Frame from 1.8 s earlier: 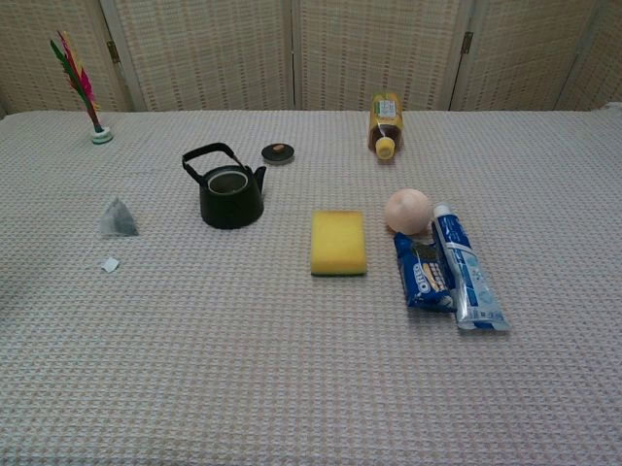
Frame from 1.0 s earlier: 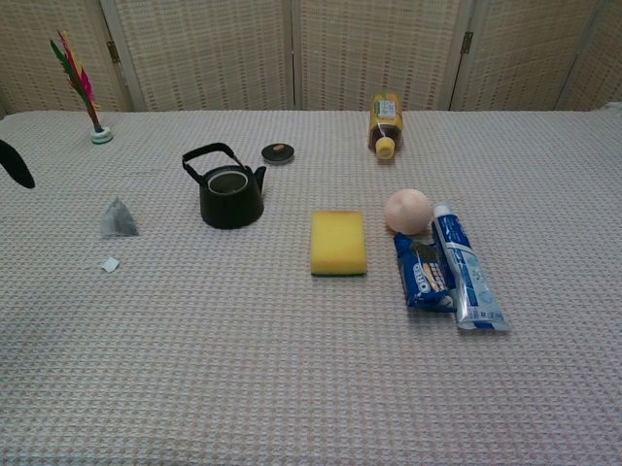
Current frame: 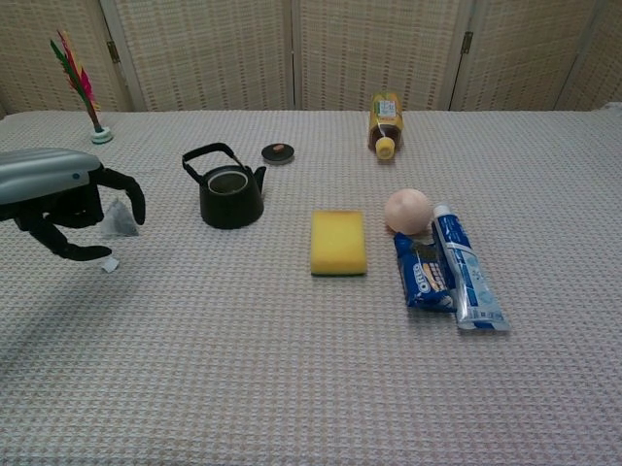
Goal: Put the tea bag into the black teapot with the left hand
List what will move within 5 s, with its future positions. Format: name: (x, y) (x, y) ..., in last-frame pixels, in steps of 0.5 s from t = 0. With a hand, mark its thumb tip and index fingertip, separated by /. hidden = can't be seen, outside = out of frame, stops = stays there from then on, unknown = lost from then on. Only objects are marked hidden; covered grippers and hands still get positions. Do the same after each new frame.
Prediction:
pyramid tea bag: (119, 220) (119, 220) (119, 220) (119, 220) (119, 220) (119, 220) (119, 220) (119, 220) (122, 218) (158, 219) (189, 197)
left robot hand: (111, 251)/(140, 223) (110, 270)/(135, 245) (108, 278)/(127, 257) (106, 278)/(123, 259) (109, 276)/(118, 262) (110, 274)/(111, 264) (108, 273)/(104, 264) (105, 262)/(100, 254) (107, 219)/(102, 212) (139, 150)/(134, 142) (184, 98)/(180, 90)

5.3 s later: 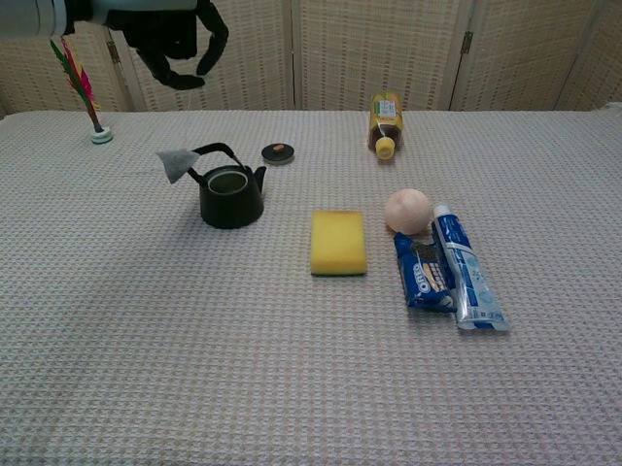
pyramid tea bag: (177, 163) (249, 178) (226, 177) (234, 181) (234, 181) (234, 181) (234, 181) (233, 181) (232, 181) (232, 182) (230, 186)
left robot hand: (204, 83)/(200, 74) (223, 76)/(220, 68) (230, 99)/(226, 91) (239, 139)/(238, 132) (240, 178)/(260, 159) (230, 208)/(300, 141) (201, 185)/(253, 161) (199, 188)/(243, 174) (207, 193)/(248, 181) (204, 194)/(245, 183) (193, 197)/(232, 184)

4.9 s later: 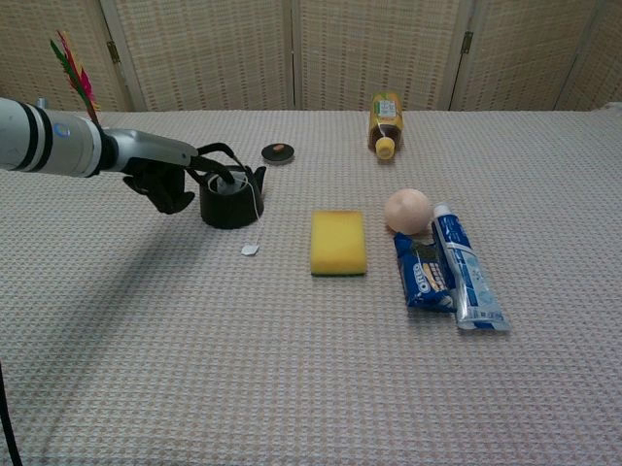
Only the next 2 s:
left robot hand: (193, 195)/(232, 183) (193, 204)/(231, 191) (202, 186)/(243, 174) (114, 130)/(169, 88) outside

